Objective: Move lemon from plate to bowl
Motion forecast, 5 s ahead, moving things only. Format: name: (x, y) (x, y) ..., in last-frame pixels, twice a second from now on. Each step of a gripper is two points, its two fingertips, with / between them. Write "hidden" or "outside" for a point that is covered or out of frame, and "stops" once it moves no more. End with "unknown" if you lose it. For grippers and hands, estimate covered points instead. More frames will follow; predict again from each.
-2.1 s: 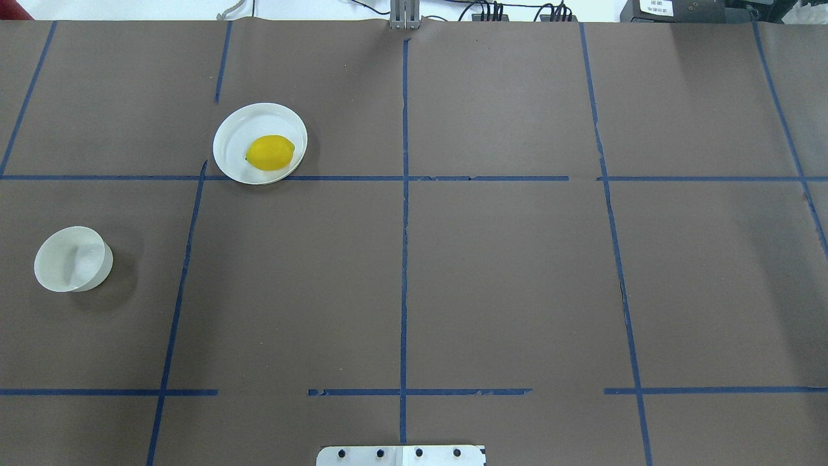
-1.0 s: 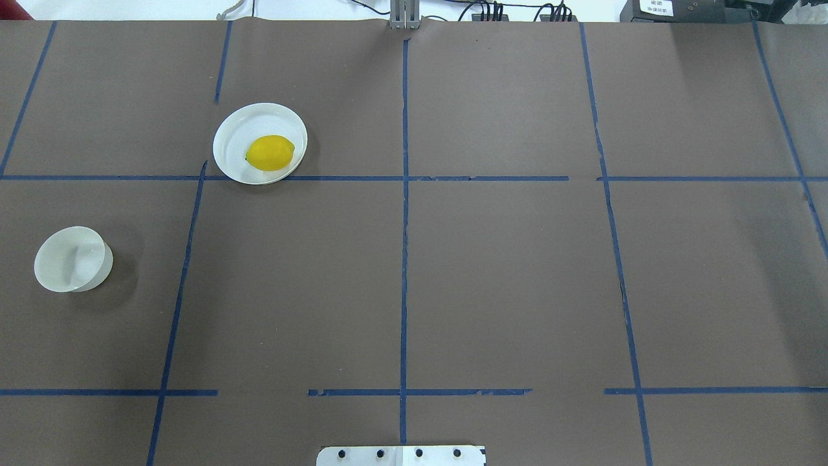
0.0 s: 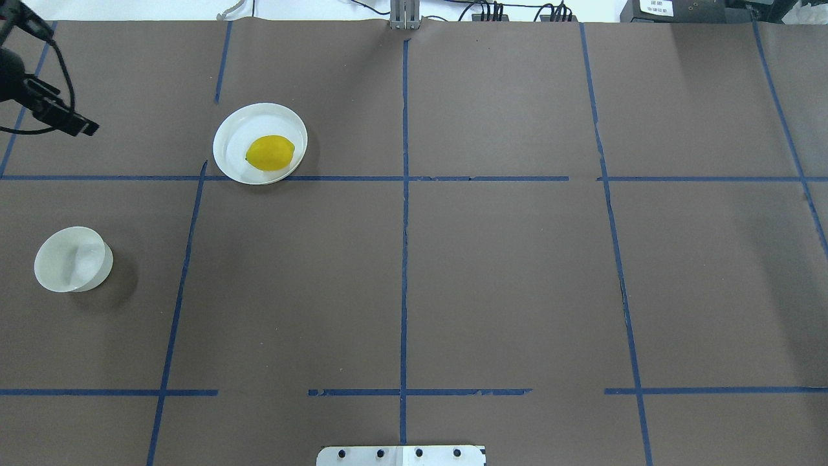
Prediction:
yellow lemon: (270, 153) (270, 153) (270, 153) (270, 153) (270, 153) (267, 149) (248, 131) (204, 96) (171, 103) (122, 135) (63, 184)
robot's left gripper: (58, 101)/(92, 132) (167, 121)/(191, 153) (217, 134)/(236, 167) (247, 134)/(264, 168) (259, 142)/(274, 175) (263, 149)/(274, 174) (238, 127)/(252, 150) (189, 97)/(214, 114) (160, 110)/(195, 113) (108, 147)/(147, 140) (49, 197)/(88, 190)

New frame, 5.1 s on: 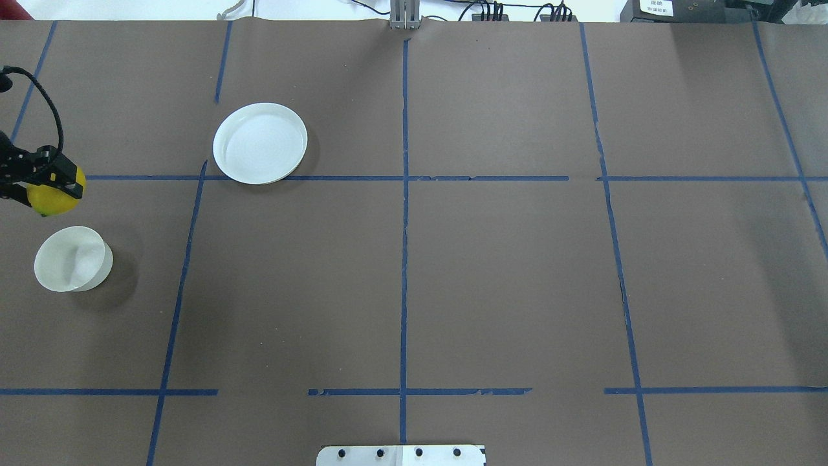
yellow lemon: (56, 190) (33, 213) (54, 235) (60, 247) (63, 256) (67, 268) stops
robot's left gripper: (42, 203)/(82, 196) (20, 227)/(58, 218) (44, 250)/(79, 242) (51, 262)/(86, 254) (52, 268)/(87, 260) (42, 267)/(91, 256) (16, 243)/(65, 239) outside outside outside outside

